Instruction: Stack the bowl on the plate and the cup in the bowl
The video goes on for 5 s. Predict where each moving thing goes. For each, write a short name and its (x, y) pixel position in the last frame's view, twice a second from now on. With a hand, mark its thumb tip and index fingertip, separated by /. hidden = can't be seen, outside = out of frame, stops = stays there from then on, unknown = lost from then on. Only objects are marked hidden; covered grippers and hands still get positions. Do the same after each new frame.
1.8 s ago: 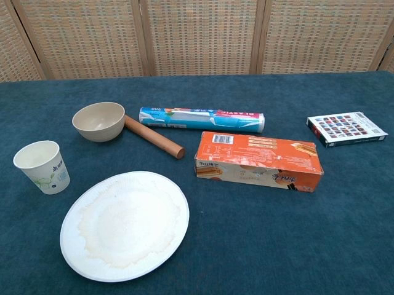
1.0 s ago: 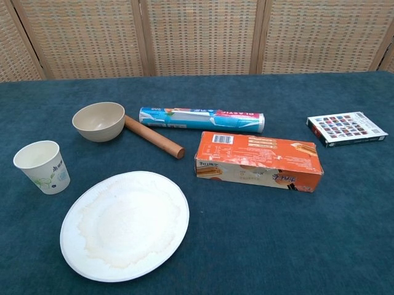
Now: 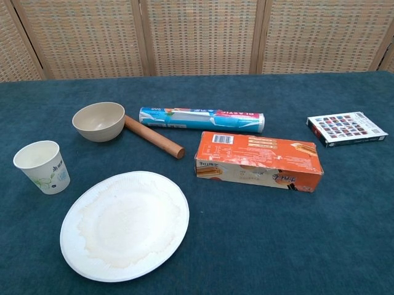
beige bowl: (99, 122) (99, 122) (99, 122) (100, 122) (101, 122) (98, 123) (97, 117) (94, 99) (94, 108) (98, 150) (107, 186)
silver and black robot hand: outside outside outside (56, 131)/(74, 117) (67, 132)/(84, 119) (76, 135)/(85, 126) (80, 129)/(84, 120) (76, 113)/(79, 104) (69, 124)/(71, 115) (67, 167)/(69, 160) (74, 202)/(76, 198)

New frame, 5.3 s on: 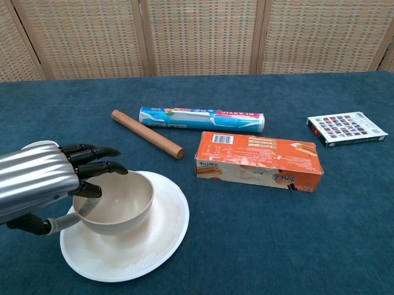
white floral paper cup: (43, 167) (43, 167) (43, 167) (43, 167) (43, 167) (43, 167) (44, 160) (48, 146) (61, 149) (80, 164) (99, 177)
silver and black robot hand: (80, 217)/(83, 214) (86, 223)/(90, 221) (69, 209)/(94, 186) (27, 176)/(56, 143) (5, 162)/(27, 134) (16, 174)/(28, 155) (26, 173)/(28, 163) (36, 164)/(33, 158) (48, 168)/(45, 161) (64, 181)/(63, 172) (81, 193)/(82, 183)

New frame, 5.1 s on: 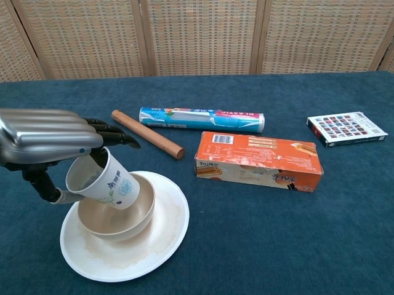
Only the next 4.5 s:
white floral paper cup: (102, 179) (105, 185) (110, 187) (120, 195) (123, 201) (116, 201) (105, 201) (113, 201) stops
silver and black robot hand: (84, 195)/(86, 185) (87, 199)/(89, 189) (93, 200)/(96, 191) (96, 205)/(114, 189) (88, 211)/(118, 190) (74, 216)/(105, 195) (56, 212)/(81, 197) (60, 185)/(87, 167) (40, 110)/(63, 59) outside

